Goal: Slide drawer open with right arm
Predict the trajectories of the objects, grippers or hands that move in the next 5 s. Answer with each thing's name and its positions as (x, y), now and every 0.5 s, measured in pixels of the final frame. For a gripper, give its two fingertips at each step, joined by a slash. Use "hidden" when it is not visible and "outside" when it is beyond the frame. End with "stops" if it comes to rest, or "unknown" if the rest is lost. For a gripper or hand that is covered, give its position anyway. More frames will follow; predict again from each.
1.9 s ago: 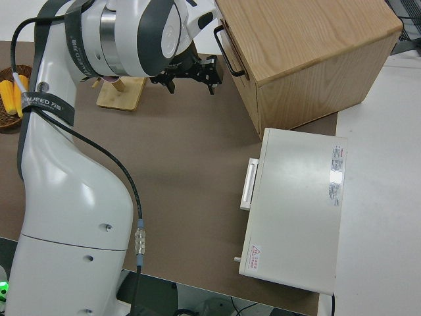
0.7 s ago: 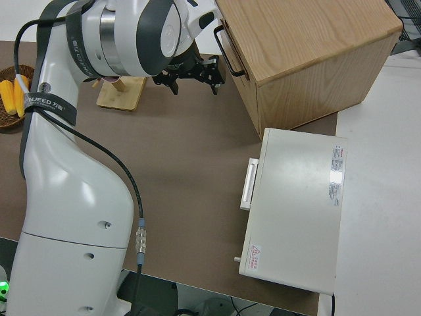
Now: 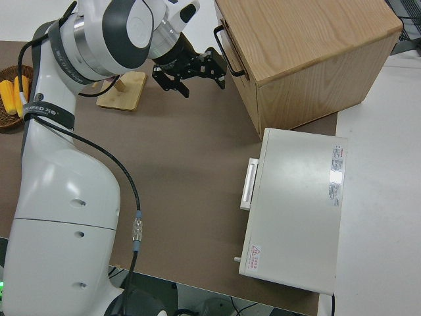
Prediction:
wooden drawer with black handle: (283, 38) (283, 38) (283, 38) (283, 38) (283, 38) (283, 38) (283, 38) (283, 38) (282, 39) (270, 43) (251, 51)
robot's right gripper: (224, 87)/(191, 95) (206, 65)/(183, 84) (212, 54)/(199, 77) (208, 32)/(204, 61) (214, 34)/(215, 61) (228, 32)/(232, 58) (225, 31)/(229, 57) (228, 35)/(231, 51) (230, 41)/(231, 47) (217, 47)/(218, 53) (197, 55)/(199, 61)

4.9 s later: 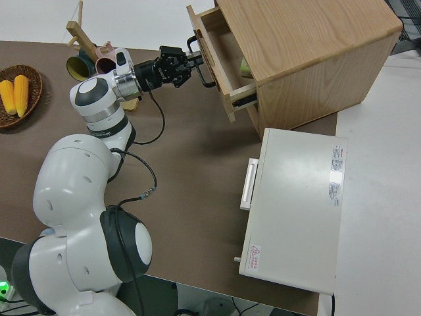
wooden drawer with black handle: (257, 49) (237, 57) (220, 63) (205, 69) (195, 73) stops
small green carton: (251, 65) (231, 71) (214, 78) (199, 83) (189, 88) stops
robot's right gripper: (202, 53)/(204, 59) (180, 64)/(182, 69) (163, 70)/(166, 75) (149, 76)/(151, 81) (138, 80)/(140, 85) (135, 81)/(137, 86) (133, 79)/(137, 88) (119, 71)/(131, 91) (122, 79)/(129, 96) (115, 82)/(116, 97) (105, 79)/(99, 92)

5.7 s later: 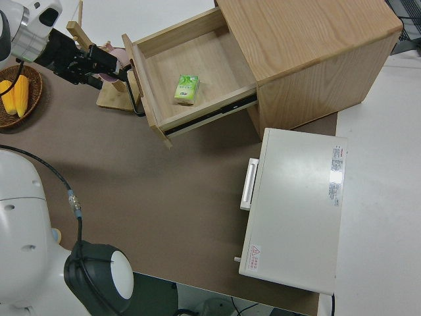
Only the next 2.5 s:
robot's right gripper: (126, 79)/(103, 86) (138, 83)/(108, 86) (168, 83)/(134, 83) (189, 80)/(154, 77) (193, 76)/(158, 76) (195, 78)/(159, 76)

